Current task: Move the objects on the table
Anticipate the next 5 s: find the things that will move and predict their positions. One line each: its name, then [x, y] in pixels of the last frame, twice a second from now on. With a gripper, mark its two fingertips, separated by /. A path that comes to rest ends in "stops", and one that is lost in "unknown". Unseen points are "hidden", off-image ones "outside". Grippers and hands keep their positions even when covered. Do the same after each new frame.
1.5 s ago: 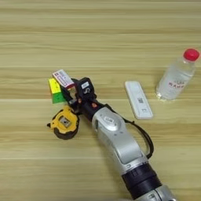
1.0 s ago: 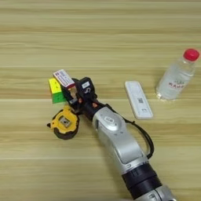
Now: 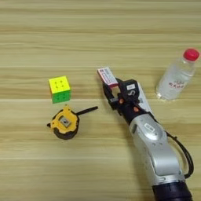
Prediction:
small red and white box: [107, 77] [110, 84] [112, 91] stops
Rubik's cube: [60, 90] [60, 90] [60, 90] [60, 90] [60, 90] [60, 90] [60, 90] [59, 89] [60, 88] [61, 85] [67, 82]
black robot gripper: [103, 83]/[114, 78] [105, 89]/[116, 84] [106, 95]/[118, 91] [89, 89]/[107, 82] [71, 84]/[95, 74] [59, 84]/[84, 72] [49, 89]/[74, 75] [46, 90]/[70, 75] [48, 89]/[68, 77] [52, 87]/[69, 77] [59, 84]/[75, 76]

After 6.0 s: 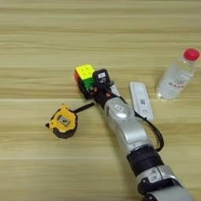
yellow and black tape measure: [64, 122] [64, 122] [64, 122] [64, 122] [64, 122] [64, 122] [64, 122] [63, 119] [63, 109] [62, 100] [62, 95]
black robot gripper: [78, 79]/[95, 73] [76, 91]/[97, 82] [75, 104]/[99, 91] [72, 116]/[99, 101] [67, 129]/[93, 110] [62, 141]/[87, 119] [57, 136]/[80, 115] [54, 128]/[75, 108] [52, 116]/[74, 100] [50, 105]/[73, 91] [49, 101]/[72, 87]

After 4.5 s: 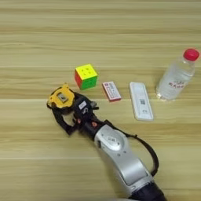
Rubik's cube: [86, 77] [86, 77] [86, 77] [86, 77] [86, 77] [86, 77] [86, 76] [87, 73] [83, 78] [72, 98] [63, 115]
yellow and black tape measure: [62, 100] [62, 95] [62, 90] [62, 89] [62, 89] [62, 89] [62, 89] [62, 89] [61, 90] [59, 90] [59, 90]
black robot gripper: [50, 105]/[73, 91] [49, 101]/[72, 87] [48, 97]/[71, 83] [56, 81]/[81, 67] [67, 66]/[94, 54] [75, 73]/[101, 63] [75, 75]/[98, 67] [78, 74]/[95, 67] [73, 78]/[91, 71] [62, 99]/[80, 88] [52, 116]/[71, 104]

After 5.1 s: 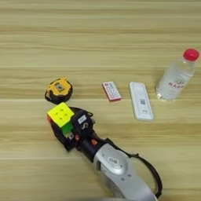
small red and white box: [112, 91] [112, 91] [112, 91] [112, 91] [112, 91] [112, 91] [111, 91] [110, 91] [107, 92] [104, 92] [96, 91]
black robot gripper: [50, 120]/[69, 107] [49, 121]/[68, 107] [46, 123]/[72, 104] [84, 70]/[116, 59] [94, 82]/[122, 77] [93, 89]/[120, 84] [95, 88]/[121, 84] [94, 86]/[117, 83] [96, 87]/[112, 85] [96, 88]/[109, 86] [89, 88]/[101, 86]

